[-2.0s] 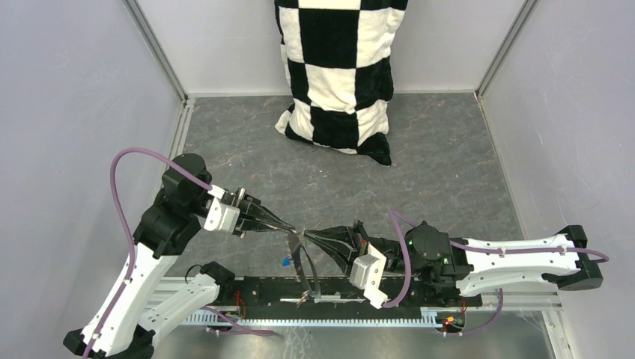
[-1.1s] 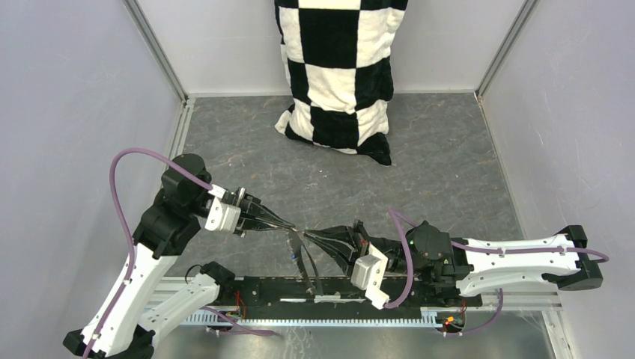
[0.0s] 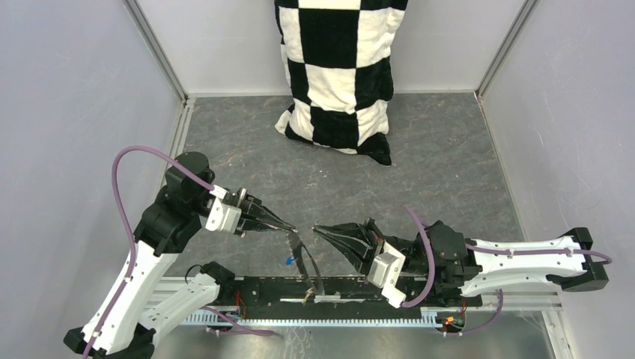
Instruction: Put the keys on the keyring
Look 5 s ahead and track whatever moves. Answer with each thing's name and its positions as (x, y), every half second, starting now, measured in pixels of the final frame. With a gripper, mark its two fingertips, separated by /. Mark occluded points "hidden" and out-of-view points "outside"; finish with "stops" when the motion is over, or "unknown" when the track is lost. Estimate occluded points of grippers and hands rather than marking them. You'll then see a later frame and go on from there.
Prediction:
large metal keyring: (306, 264) (308, 261) (301, 271) (301, 273) (306, 266) (310, 260) (309, 257) (308, 253) (303, 243) (297, 240) (298, 247)
blue-tagged key: (290, 261) (302, 251) (286, 266) (287, 266) (292, 261) (297, 257) (299, 255) hidden (297, 228) (308, 238) (302, 246)
yellow-tagged key: (309, 295) (317, 281) (306, 289) (304, 291) (310, 286) (315, 283) (315, 280) (314, 272) (309, 258) (303, 255) (304, 268)
robot's left gripper: (294, 230)/(294, 230) (294, 234)/(294, 234) (290, 246)/(290, 246) (291, 249)/(291, 249) (296, 240)/(296, 240) (298, 235)/(298, 235) (298, 233)/(298, 233) (298, 230)/(298, 230) (297, 220)/(294, 236) (295, 222)/(295, 224) (295, 230)/(294, 232)
robot's right gripper: (313, 229)/(313, 229) (330, 216)/(330, 216) (334, 227)/(334, 227) (333, 216)/(340, 201) (316, 236)/(317, 212) (304, 239)/(304, 225) (302, 236)/(302, 226) (301, 231)/(301, 231) (300, 224)/(300, 224) (297, 226)/(297, 226) (297, 229)/(297, 229)

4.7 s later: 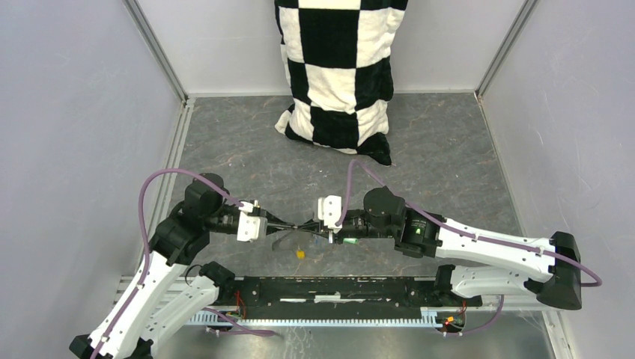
large metal keyring: (295, 239) (301, 255) (300, 255) (303, 245) (303, 246) (300, 249) (299, 256) (297, 259) (297, 255) (299, 250) (299, 256)
green-tagged key: (347, 239) (347, 239) (347, 239) (347, 239) (345, 239) (340, 241) (340, 240) (339, 236) (339, 223) (327, 222) (314, 231)
blue-tagged key: (314, 243) (291, 250) (301, 246) (306, 240) (305, 240) hidden (299, 249) (301, 250) hidden hidden (299, 258)
yellow-tagged key: (301, 254) (307, 281) (306, 281) (307, 261) (305, 261) (304, 251) (302, 281) (298, 286) (299, 270) hidden (302, 298)
robot's left gripper: (295, 227)/(295, 228) (294, 232)/(294, 232) stops
robot's right gripper: (298, 228)/(298, 228) (297, 230)/(297, 230) (299, 238)/(302, 203) (341, 237)/(351, 210) (345, 240)/(349, 224) (341, 243)/(342, 231) (341, 240)/(341, 233) (339, 235)/(339, 235) (337, 223)/(337, 223) (331, 207)/(331, 207) (312, 232)/(312, 232)

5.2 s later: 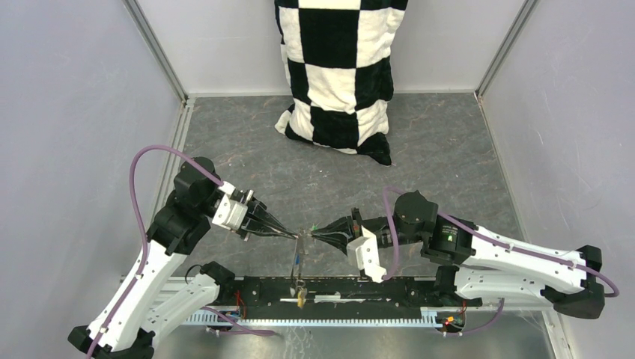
large metal keyring: (298, 262) (297, 248) (299, 258) (293, 253) (290, 263) (291, 266) (292, 259) (289, 261) (289, 270) (290, 265) (285, 265)
green-tagged key: (313, 230) (312, 236) (309, 243) (312, 243) (310, 245) (303, 245) (303, 244) (299, 247) stops
blue-tagged key: (299, 258) hidden (307, 249) hidden (315, 252) (309, 256) (303, 253) hidden (313, 263) hidden (306, 257)
yellow-tagged key: (302, 298) (306, 244) (304, 271) hidden (298, 279) (303, 286) (298, 264) (293, 271) (303, 293) (301, 272) (292, 273)
robot's right gripper: (311, 235)/(311, 235) (311, 241)/(311, 241) (311, 246)/(311, 246) (317, 245)/(317, 245) (310, 247)/(310, 247) (304, 248)/(304, 248) (304, 247)/(304, 247) (301, 248)/(301, 248) (300, 250)/(300, 250) (297, 250)/(297, 250) (300, 243)/(300, 243)

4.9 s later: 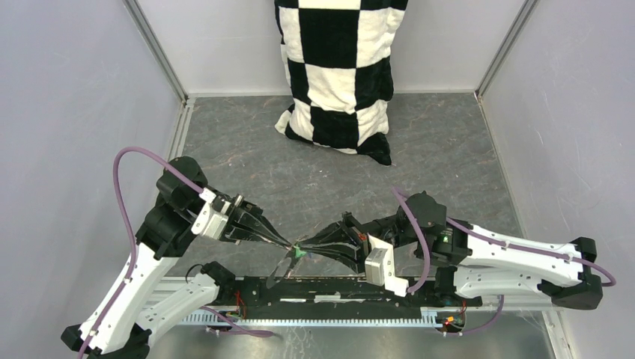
large metal keyring: (284, 265) (295, 266) (293, 268) (294, 261) (292, 265) (298, 257) (297, 254) (295, 257) stops
green-tagged key: (300, 252) (304, 233) (306, 237) (311, 235) (312, 233) (311, 234) (311, 235) (312, 234) (312, 233) (309, 233) (304, 232)
yellow-tagged key: (291, 271) (303, 289) (292, 294) (295, 277) (294, 289) (304, 269) (310, 261) (306, 269) (302, 278) (301, 279) (304, 273)
robot's right gripper: (299, 246)/(299, 246) (304, 235)/(304, 235) (305, 244)/(305, 244) (309, 237)/(309, 237) (309, 239)/(309, 239) (307, 245)/(307, 245) (307, 245)/(307, 245) (308, 241)/(308, 241) (308, 242)/(308, 242) (304, 242)/(304, 242) (298, 243)/(298, 243)

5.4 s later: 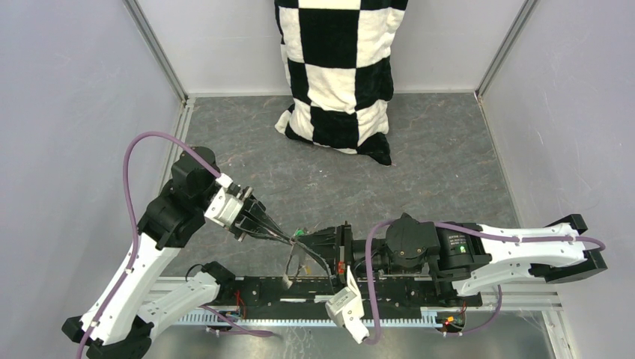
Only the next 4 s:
large metal keyring: (295, 262) (294, 264) (300, 250) (301, 248) (298, 252) (295, 256) (296, 255) (295, 256) (298, 249)
green-tagged key: (300, 232) (296, 234) hidden hidden hidden hidden (295, 222) (296, 224) (297, 217)
blue-tagged key: hidden (303, 252) hidden hidden hidden hidden hidden (306, 244) (305, 230)
yellow-tagged key: (306, 268) (297, 285) hidden hidden (298, 277) (301, 269) (305, 261) (301, 270) hidden
robot's left gripper: (293, 243)/(293, 243) (293, 243)/(293, 243) (298, 229)/(298, 229) (297, 225)/(297, 225) (297, 226)/(297, 226) (296, 230)/(296, 230) (295, 232)/(295, 232) (294, 232)/(294, 232) (296, 220)/(296, 220)
robot's right gripper: (295, 239)/(295, 239) (290, 233)/(290, 233) (286, 222)/(286, 222) (283, 217)/(283, 213) (285, 220)/(282, 203) (288, 224)/(281, 204) (283, 225)/(277, 199) (287, 220)/(281, 189) (305, 219)/(303, 192)

